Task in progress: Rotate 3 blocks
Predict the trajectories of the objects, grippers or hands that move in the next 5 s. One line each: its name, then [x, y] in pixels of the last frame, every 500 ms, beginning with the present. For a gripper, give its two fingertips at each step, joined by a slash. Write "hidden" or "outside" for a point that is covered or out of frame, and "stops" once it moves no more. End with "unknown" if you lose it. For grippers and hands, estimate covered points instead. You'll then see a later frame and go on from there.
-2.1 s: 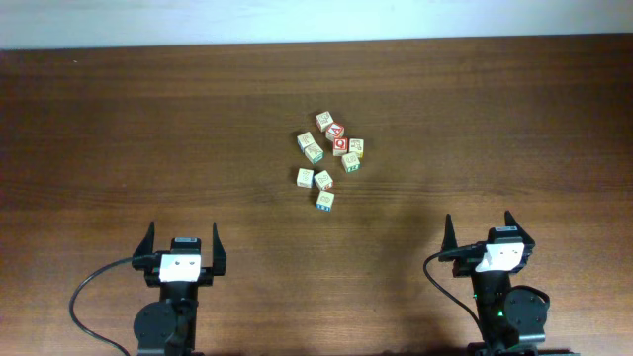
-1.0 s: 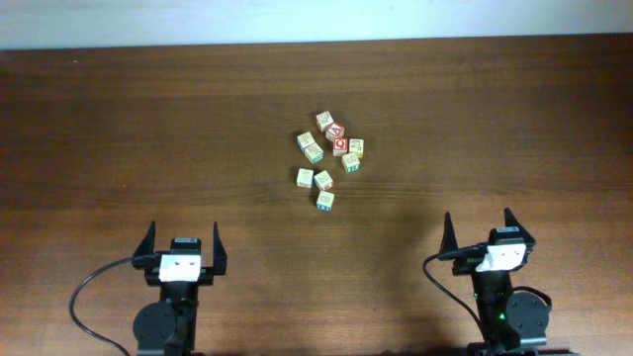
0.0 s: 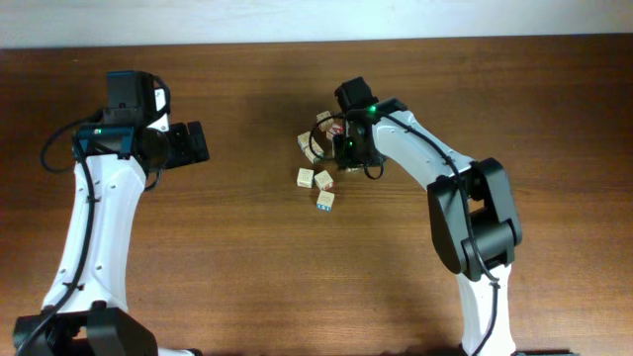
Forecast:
green-sided letter block: [350, 162] [391, 207] [392, 230] [393, 235] stops
blue-sided letter block: [325, 201] [325, 201] [325, 201] [346, 219] [368, 233] [368, 233] [368, 233] [368, 233] [361, 235] stops
red-sided letter block: [323, 180] [323, 180] hidden hidden [323, 180] hidden hidden [342, 236] stops
robot's left gripper: [150, 157]/[200, 144] [149, 158]/[199, 145] [149, 155]/[199, 142] [149, 155]/[199, 142] [149, 155]/[199, 142] [149, 155]/[199, 142] [149, 156]/[199, 143] [150, 154]/[202, 141] [169, 152]/[219, 143] stops
robot's right gripper: [339, 158]/[358, 156] [385, 188]/[394, 188] [350, 178]/[384, 177] [345, 222]/[354, 221] [331, 176]/[360, 172] [321, 176]/[328, 172] [335, 229]/[354, 227] [385, 213]/[391, 214] [364, 229]/[364, 229] [366, 250]/[366, 250] [375, 238]/[375, 238]

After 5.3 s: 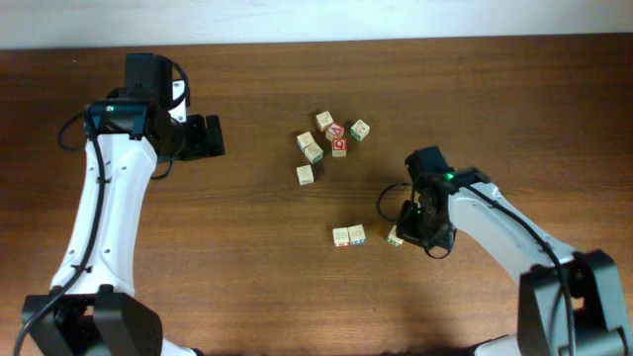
green-sided letter block: [396, 235] [374, 235] [367, 234] [367, 234] [367, 234] [366, 234] [361, 232] [356, 229] [360, 232] stops
blue-sided letter block: [356, 234] [352, 235] [351, 235] [351, 235] [352, 235] [351, 235] [346, 234] [342, 232] [345, 233] stops
red-sided letter block: [340, 236] [337, 236] [336, 236] [336, 236] [337, 236] [336, 236] [332, 236] [327, 235] [330, 235] stops
robot's left gripper: [169, 151]/[219, 141] [169, 147]/[219, 137] [168, 153]/[216, 140] [319, 224]/[319, 224] [327, 233]/[327, 233] [328, 233]/[328, 233] [324, 232]/[324, 232] [318, 233]/[318, 233] [321, 233]/[321, 233] [327, 236]/[327, 236] [326, 236]/[326, 236]
robot's right gripper: [415, 239]/[415, 239] [378, 232]/[378, 232] [424, 193]/[430, 194] [386, 230]/[386, 230] [386, 227]/[386, 227] [376, 235]/[376, 235] [371, 232]/[371, 232] [361, 227]/[361, 227] [368, 233]/[368, 233] stops

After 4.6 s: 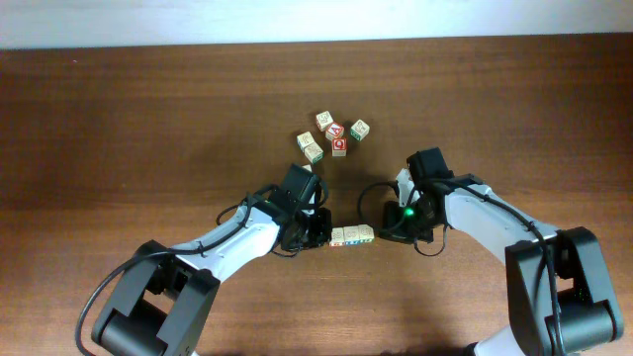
robot's right gripper: [381, 234]/[381, 234] [373, 235]/[373, 235] [371, 228]/[371, 228] [369, 228]/[381, 228] [373, 233]/[393, 233] [382, 235]/[382, 235] [388, 232]/[388, 232] [372, 235]/[373, 235] [356, 232]/[356, 232] [350, 247]/[350, 247] [359, 244]/[359, 244]

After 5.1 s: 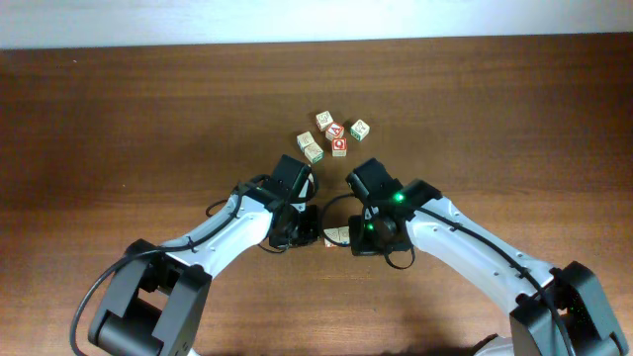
robot's right gripper: [364, 245]/[364, 245] [368, 244]/[368, 244] [370, 237]/[370, 237] [381, 219]/[381, 219] [381, 228]/[381, 228] [371, 235]/[371, 235] [369, 229]/[369, 229] [378, 227]/[379, 227] [378, 233]/[378, 233] [373, 234]/[373, 234] [365, 230]/[365, 230]

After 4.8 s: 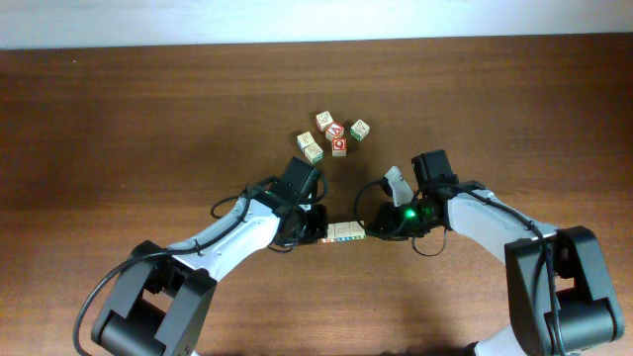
green-sided letter block: [357, 230] [347, 223] [338, 216] [324, 219] stops
blue-sided letter block: [342, 231] [335, 226] [328, 220] [322, 223] stops
red-sided letter block: [327, 233] [323, 229] [318, 224] [321, 228] stops
robot's left gripper: [320, 233]/[320, 233] [312, 229]/[312, 229] [304, 227]/[304, 227] [314, 230]/[314, 230] [297, 217]/[297, 217] [196, 166]/[250, 161] [192, 171]/[247, 166] [192, 171]/[247, 166] [178, 175]/[234, 168] [166, 221]/[221, 226] [166, 221]/[221, 227]
robot's right gripper: [366, 230]/[366, 230] [356, 222]/[356, 222] [343, 215]/[343, 215] [323, 218]/[324, 218] [324, 216]/[324, 216] [424, 206]/[481, 189] [480, 211]/[549, 198] [431, 224]/[483, 208] stops

